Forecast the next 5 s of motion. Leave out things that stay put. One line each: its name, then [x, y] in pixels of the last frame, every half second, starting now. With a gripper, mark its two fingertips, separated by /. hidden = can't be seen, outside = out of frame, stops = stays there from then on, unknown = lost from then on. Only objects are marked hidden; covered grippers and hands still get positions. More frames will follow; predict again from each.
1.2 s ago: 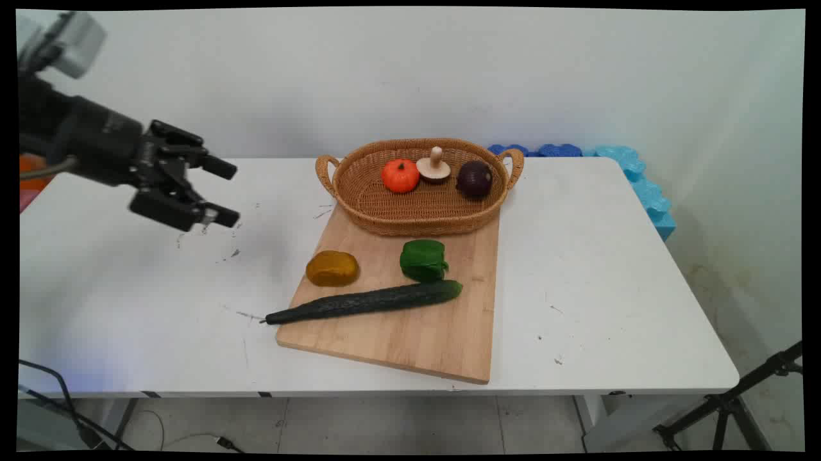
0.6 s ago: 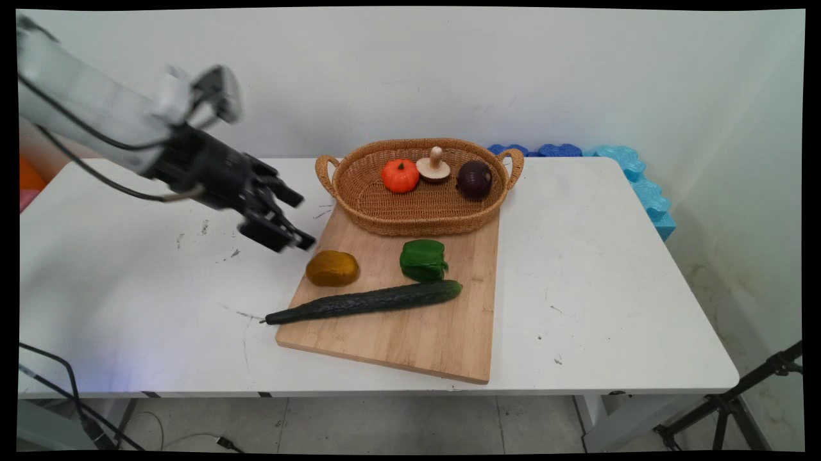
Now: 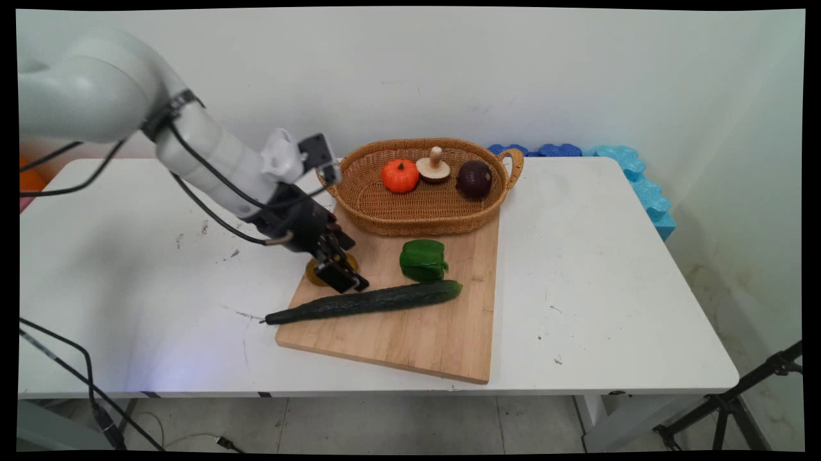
long dark green cucumber: [366, 301] [366, 301] [366, 301] [368, 300] [373, 298] [383, 262] [382, 199] [371, 177] [369, 177] [371, 184] [372, 195]
black two-finger gripper: [364, 287]/[353, 245] [371, 305]/[365, 263] [372, 310]/[374, 278] [375, 308]/[381, 284] [380, 305]/[387, 287] [388, 264]/[394, 247] [389, 197]/[392, 184] [384, 174]/[384, 161] [385, 173]/[384, 160] [392, 179]/[389, 163] [403, 186]/[393, 161]

